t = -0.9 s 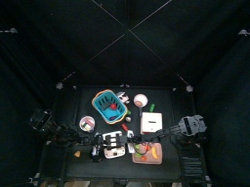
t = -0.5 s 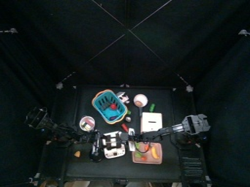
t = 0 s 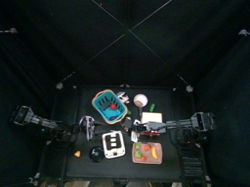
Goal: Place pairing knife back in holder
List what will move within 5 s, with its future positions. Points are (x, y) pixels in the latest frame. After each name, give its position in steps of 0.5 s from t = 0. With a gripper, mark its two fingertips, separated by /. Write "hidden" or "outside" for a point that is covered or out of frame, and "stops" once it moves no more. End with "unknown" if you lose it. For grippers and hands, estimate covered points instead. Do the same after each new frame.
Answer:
robot's left gripper: (104, 123)/(105, 132) (101, 113)/(102, 121) stops
robot's right gripper: (126, 135)/(127, 132) (128, 122)/(129, 120) (134, 108)/(136, 107) (135, 105)/(136, 103) (134, 102)/(135, 101) (134, 102)/(135, 101) (133, 103)/(135, 101) (133, 101)/(134, 100) (130, 101)/(134, 98) (127, 100)/(131, 96) (126, 97)/(130, 94)

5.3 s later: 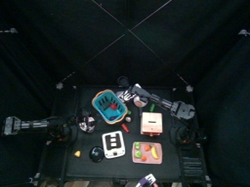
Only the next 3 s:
robot's right gripper: (126, 97)/(131, 93) (131, 96)/(135, 93) (134, 98)/(136, 97) (132, 98)/(134, 96) (135, 97)/(137, 96) (133, 97)/(134, 95) (131, 96)/(133, 95)

